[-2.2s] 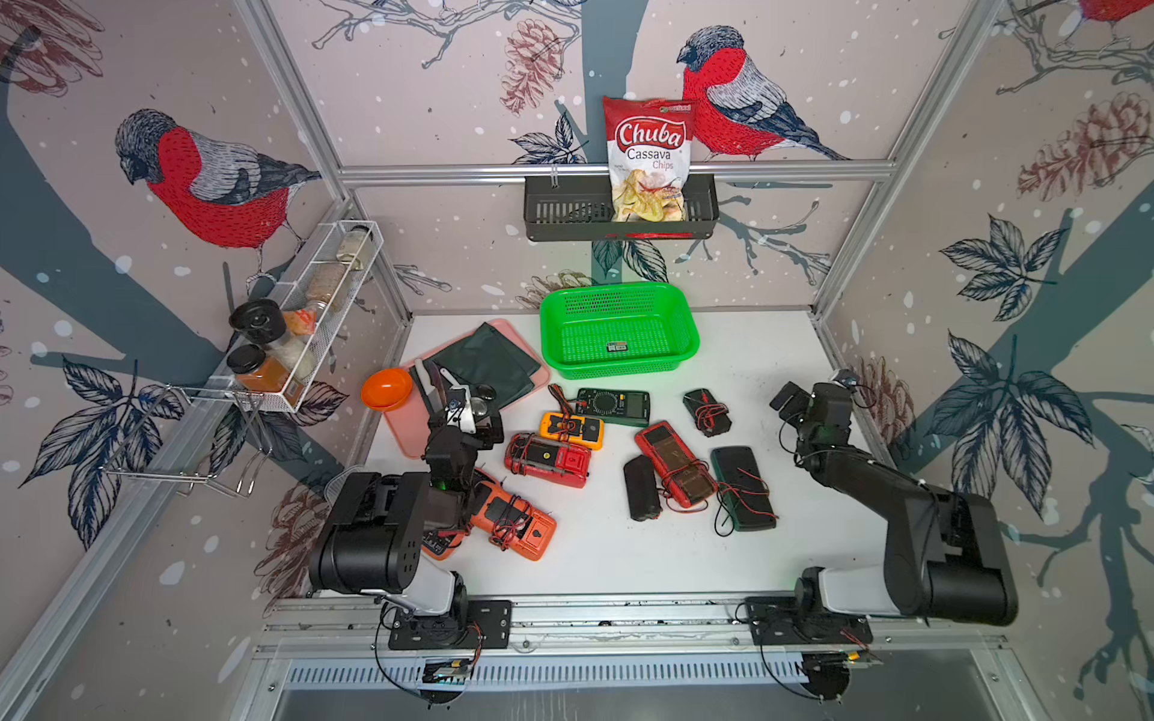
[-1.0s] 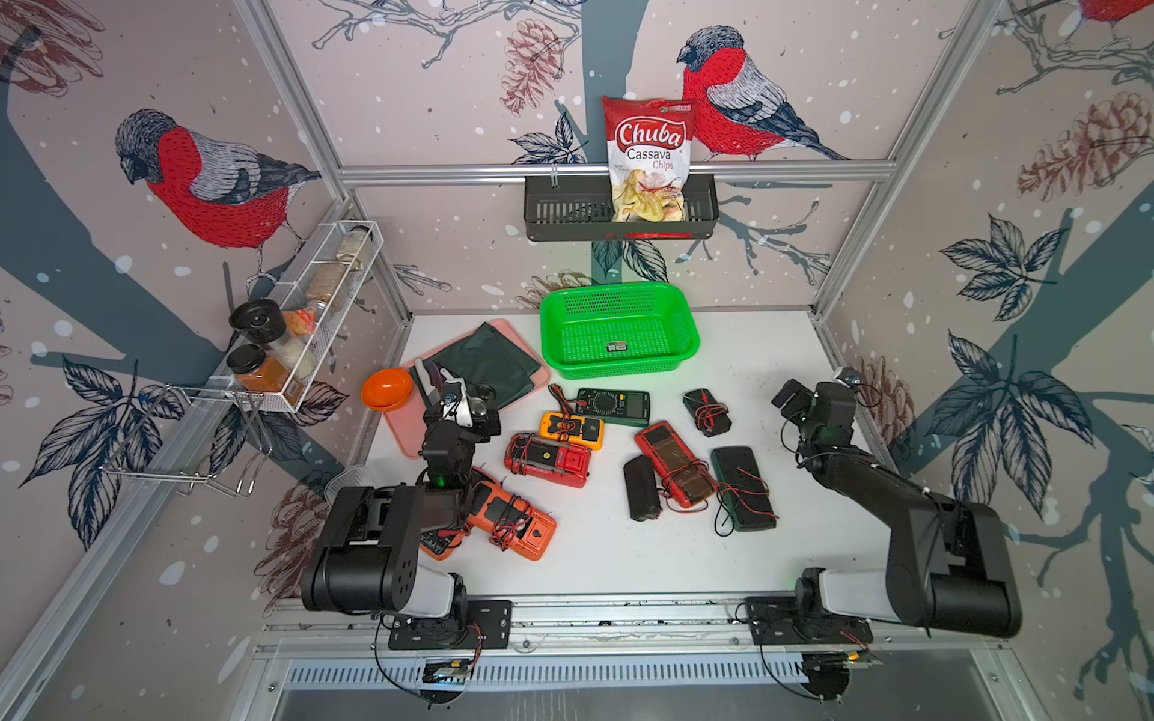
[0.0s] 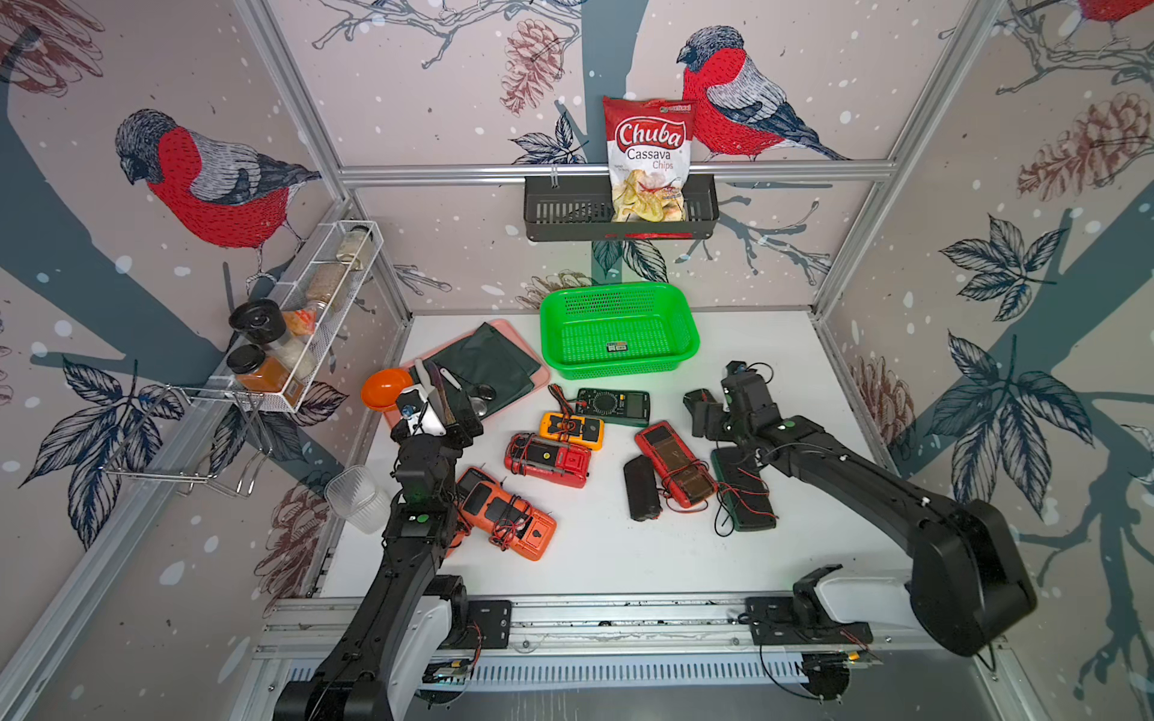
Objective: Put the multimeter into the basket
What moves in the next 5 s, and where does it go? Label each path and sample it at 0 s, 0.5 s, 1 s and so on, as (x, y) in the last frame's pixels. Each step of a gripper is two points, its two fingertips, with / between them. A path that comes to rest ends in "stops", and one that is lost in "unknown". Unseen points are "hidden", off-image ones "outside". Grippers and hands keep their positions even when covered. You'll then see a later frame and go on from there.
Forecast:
red multimeter with dark face: (674, 463) (674, 463) (667, 457) (662, 452) (660, 451) (669, 455) (679, 430) (689, 378) (687, 319) (668, 308) (662, 323)
robot's right gripper: (695, 413)/(739, 416) (665, 465)/(706, 455) (656, 473)/(695, 460) (648, 466)/(687, 454) (647, 466)/(686, 454) (649, 462)/(683, 452) (669, 455)/(711, 446) (670, 380)/(714, 378) (670, 313)/(709, 317) (644, 311)/(680, 312) (643, 327)/(677, 327)

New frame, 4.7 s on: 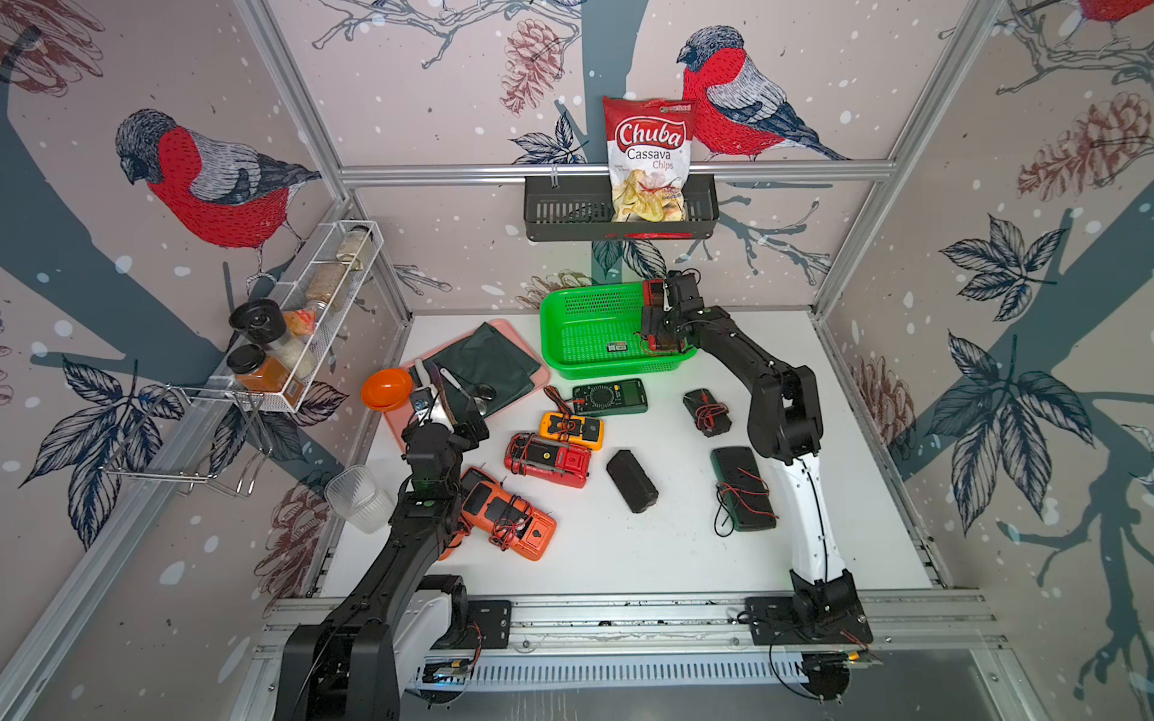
red multimeter with dark face: (662, 315) (662, 330) (659, 333) (660, 329) (657, 333) (658, 333) (658, 333) (656, 333) (652, 337) stops
robot's left gripper: (427, 414)/(472, 401) (427, 414)/(473, 401) (427, 414)/(472, 400) (426, 414)/(471, 399) (440, 380)/(482, 367) (546, 315)/(576, 309) (615, 300)/(633, 297) (632, 315)/(647, 312) (643, 315)/(646, 313) (644, 323)/(650, 321) (607, 313)/(630, 307)
robot's right gripper: (642, 319)/(677, 319) (643, 337)/(677, 336) (640, 343)/(676, 341) (642, 333)/(679, 332) (638, 343)/(674, 338) (642, 343)/(678, 338) (639, 340)/(675, 336) (635, 340)/(671, 336) (636, 337)/(672, 335) stops

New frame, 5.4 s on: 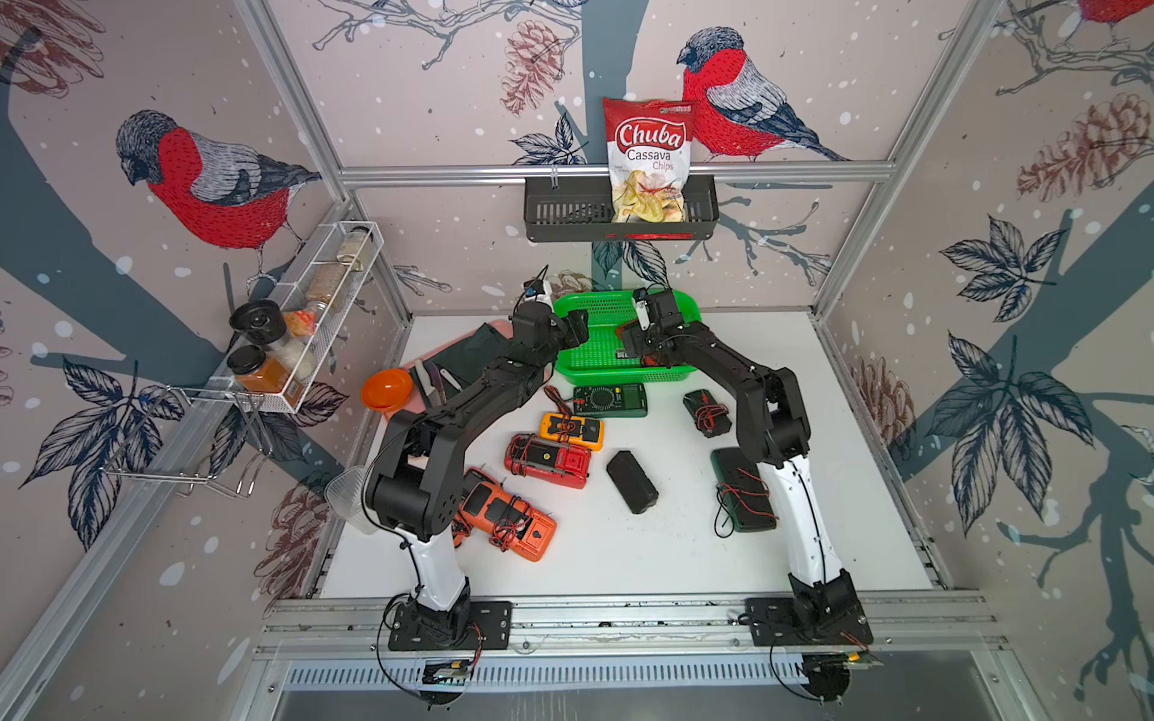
red multimeter with dark face: (644, 344) (645, 343) (651, 341) (658, 340) (664, 339) stops
dark green multimeter wrapped in leads: (743, 487) (743, 487) (743, 487) (743, 487) (743, 487) (743, 487) (743, 487) (743, 487) (728, 487) (721, 483) (709, 474)
robot's left gripper: (560, 318)/(588, 311) (522, 340)/(551, 330) (519, 347)/(547, 337) (519, 348)/(547, 338) (502, 351)/(535, 338) (481, 377)/(520, 360) (469, 399)/(510, 383) (465, 403)/(506, 386) stops
robot's right gripper: (624, 340)/(658, 328) (604, 342)/(625, 333) (608, 337)/(619, 335) (626, 324)/(640, 325) (613, 315)/(638, 314) (655, 357)/(694, 357) (717, 437)/(763, 449) (735, 458)/(779, 479) (710, 478)/(753, 494) (698, 475)/(742, 487) (693, 476)/(730, 482)

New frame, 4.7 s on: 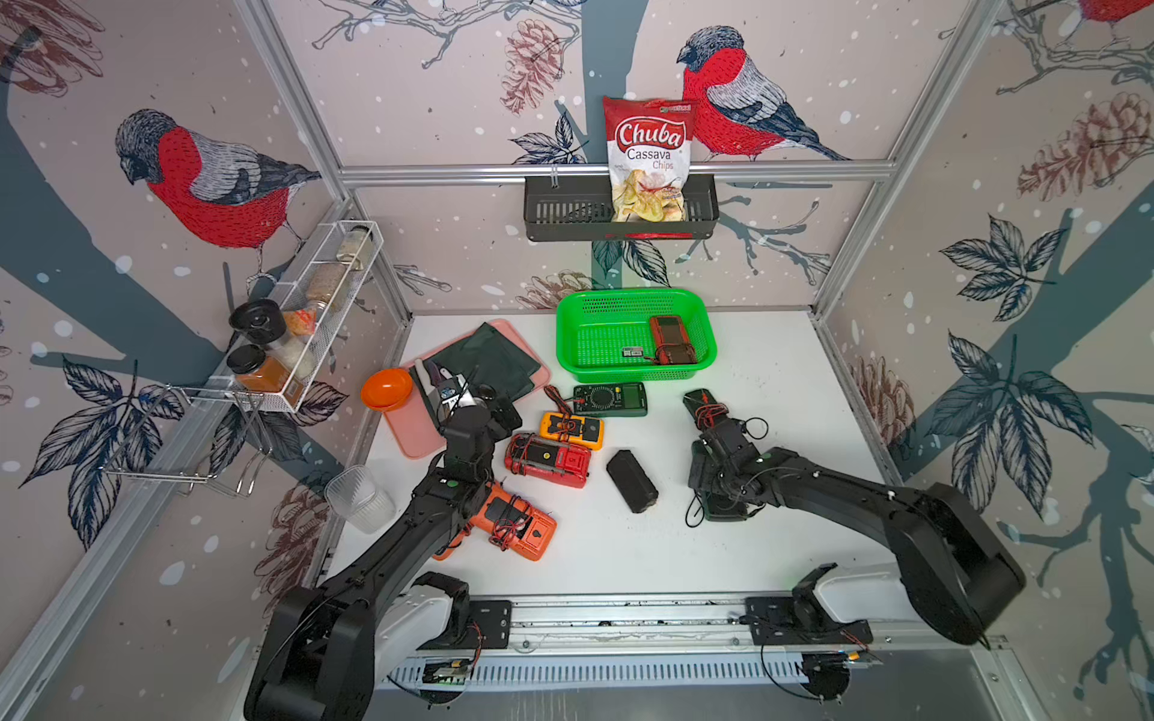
dark green multimeter wrapped in leads: (719, 481) (701, 469) (678, 388) (662, 338) (648, 336) (634, 334) stops
robot's left gripper: (465, 409)/(506, 392) (465, 408)/(506, 391) (464, 405)/(505, 389) (464, 409)/(505, 392) (464, 409)/(505, 393) (464, 410)/(506, 394) (464, 409)/(506, 393) (471, 408)/(512, 394) (503, 404)/(532, 396) (529, 415)/(551, 410) (559, 414)/(571, 411)
robot's right gripper: (696, 475)/(740, 487) (679, 464)/(719, 468) (657, 377)/(697, 380) (632, 316)/(668, 317) (622, 318)/(655, 318) (618, 330)/(649, 330) (611, 326)/(646, 325) (610, 317)/(647, 317) (592, 376)/(629, 370) (595, 396)/(630, 385) (609, 404)/(645, 395)

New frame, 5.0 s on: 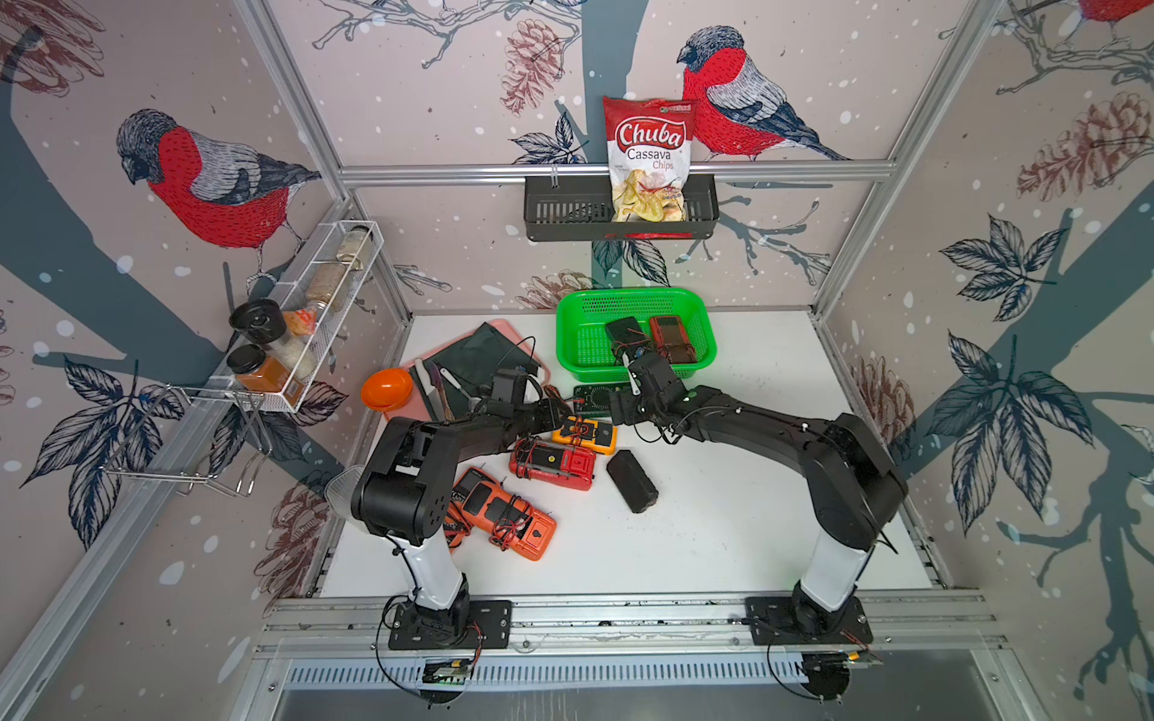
yellow multimeter: (584, 434) (601, 436) (604, 438) (599, 435) (599, 431) (599, 434) (599, 434) (598, 432) (596, 412) (602, 347) (600, 323)
robot's left gripper: (557, 414)/(570, 411) (580, 414)/(589, 412) (577, 403)/(587, 402) (553, 399)/(565, 397) (542, 402)/(554, 400) (540, 404)/(552, 402) (538, 406)/(550, 404) (536, 407)/(548, 404) (524, 400)/(536, 397) (505, 399)/(525, 393) (490, 408)/(529, 396)
robot's right gripper: (608, 403)/(645, 394) (604, 433)/(641, 415) (606, 438)/(637, 411) (609, 447)/(633, 414) (599, 453)/(618, 417) (595, 447)/(611, 411) (592, 457)/(605, 425) (588, 457)/(602, 429) (585, 427)/(603, 404) (592, 349)/(620, 339) (585, 320)/(612, 318)

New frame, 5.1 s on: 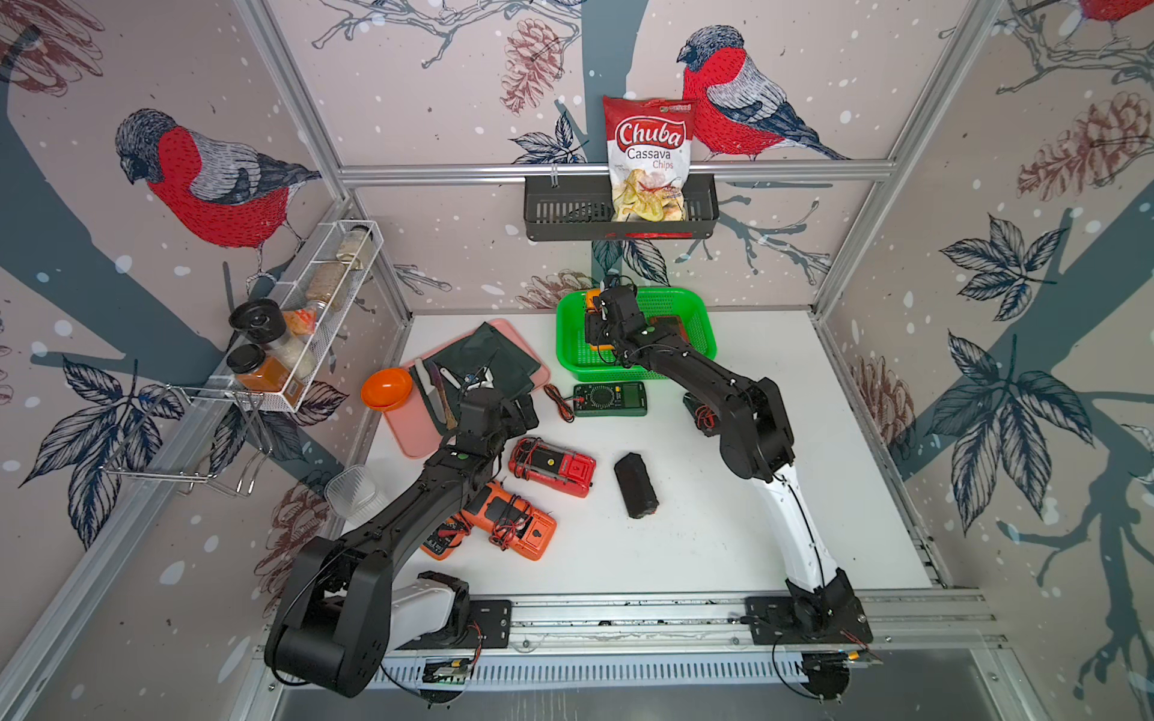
bright red multimeter wrapped in leads: (552, 467) (552, 467) (552, 467) (552, 467) (552, 467) (552, 467) (552, 467) (551, 467) (551, 465) (564, 436) (602, 370)
robot's left gripper: (490, 410)/(530, 397) (487, 411)/(528, 398) (488, 411)/(528, 398) (487, 409)/(527, 396) (480, 417)/(521, 403) (455, 449)/(494, 426) (440, 456)/(477, 429) (441, 460)/(479, 434) (443, 459)/(480, 432) (447, 460)/(485, 434) (452, 457)/(490, 433)
robot's right gripper: (585, 322)/(612, 320) (584, 336)/(609, 335) (581, 344)/(606, 343) (570, 337)/(605, 332) (577, 347)/(615, 337) (559, 427)/(592, 396) (544, 477)/(564, 436) (539, 482)/(554, 441) (543, 487)/(555, 452) (544, 458)/(562, 425) (602, 360)/(634, 346)

